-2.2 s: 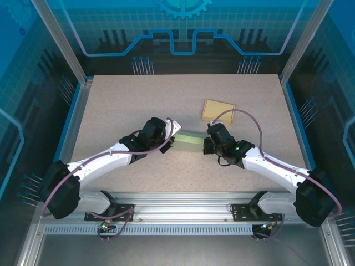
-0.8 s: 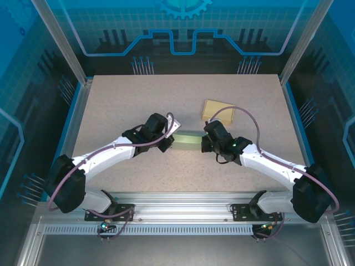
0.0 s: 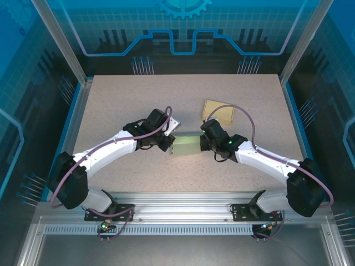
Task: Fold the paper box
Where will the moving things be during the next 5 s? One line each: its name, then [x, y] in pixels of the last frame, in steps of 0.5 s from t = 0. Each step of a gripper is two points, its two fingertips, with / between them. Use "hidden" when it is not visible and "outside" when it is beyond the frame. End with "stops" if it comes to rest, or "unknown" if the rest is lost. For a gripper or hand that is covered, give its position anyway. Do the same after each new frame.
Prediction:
robot's left gripper: [171, 138]/[171, 138] [170, 139]/[170, 139] [170, 138]/[170, 138] [169, 137]/[170, 137] [169, 137]/[170, 137] [168, 139]/[169, 139] [164, 139]/[172, 141] [161, 127]/[173, 143] [170, 130]/[177, 150] [175, 137]/[178, 148] [177, 139]/[178, 144]
robot's right gripper: [205, 137]/[206, 137] [202, 135]/[205, 135] [200, 137]/[204, 136] [199, 137]/[203, 137] [198, 137]/[202, 136] stops

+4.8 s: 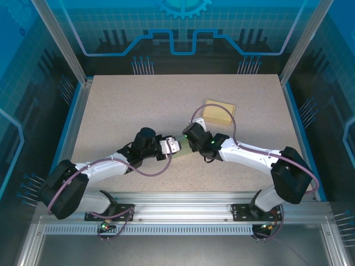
robot's left gripper: [176, 139]/[178, 145] [178, 139]/[179, 143] [178, 138]/[179, 144] [174, 129]/[180, 148] [155, 119]/[173, 127] [158, 133]/[170, 133] [160, 139]/[170, 138] [161, 141]/[172, 141] [161, 140]/[171, 140] [163, 142]/[168, 141] [165, 139]/[167, 139]
robot's right gripper: [197, 137]/[200, 136] [194, 136]/[204, 135] [202, 129]/[212, 130] [201, 129]/[211, 130] [200, 129]/[210, 130] [196, 130]/[202, 131] [196, 130]/[200, 130] stops

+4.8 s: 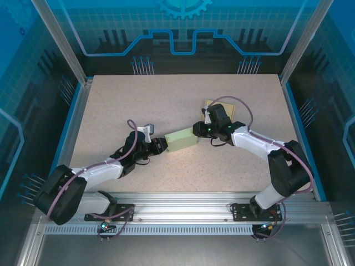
green paper box: [181, 139] [181, 139] [181, 139] [181, 138] [180, 138] [181, 138] [181, 131] [179, 120] [178, 116] stops
robot's left gripper: [165, 140]/[168, 140] [164, 141]/[165, 140] [151, 139]/[157, 138] [161, 118]/[175, 135] [176, 120]/[182, 138] [178, 129]/[181, 140] [177, 126]/[178, 134] [174, 112]/[175, 119] [172, 112]/[173, 129] [150, 101]/[165, 117] [113, 124]/[134, 127]
robot's right gripper: [195, 128]/[198, 129] [195, 128]/[198, 128] [195, 128]/[198, 128] [194, 127]/[197, 128] [194, 128]/[197, 128] [194, 129]/[197, 129] [203, 132]/[207, 133] [219, 128]/[234, 131] [225, 130]/[246, 134] [231, 130]/[253, 132] [232, 135]/[254, 135]

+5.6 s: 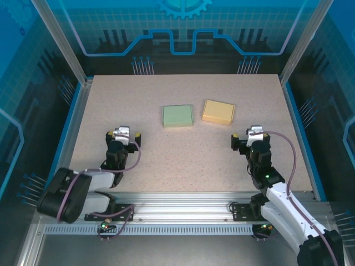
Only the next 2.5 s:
robot's left gripper: [114, 129]/[135, 131] [112, 123]/[131, 123] [115, 121]/[133, 122] stops
robot's right gripper: [238, 132]/[260, 133] [240, 130]/[262, 131] [233, 129]/[253, 127] [226, 127]/[244, 124] [230, 123]/[248, 121] [230, 123]/[248, 121]

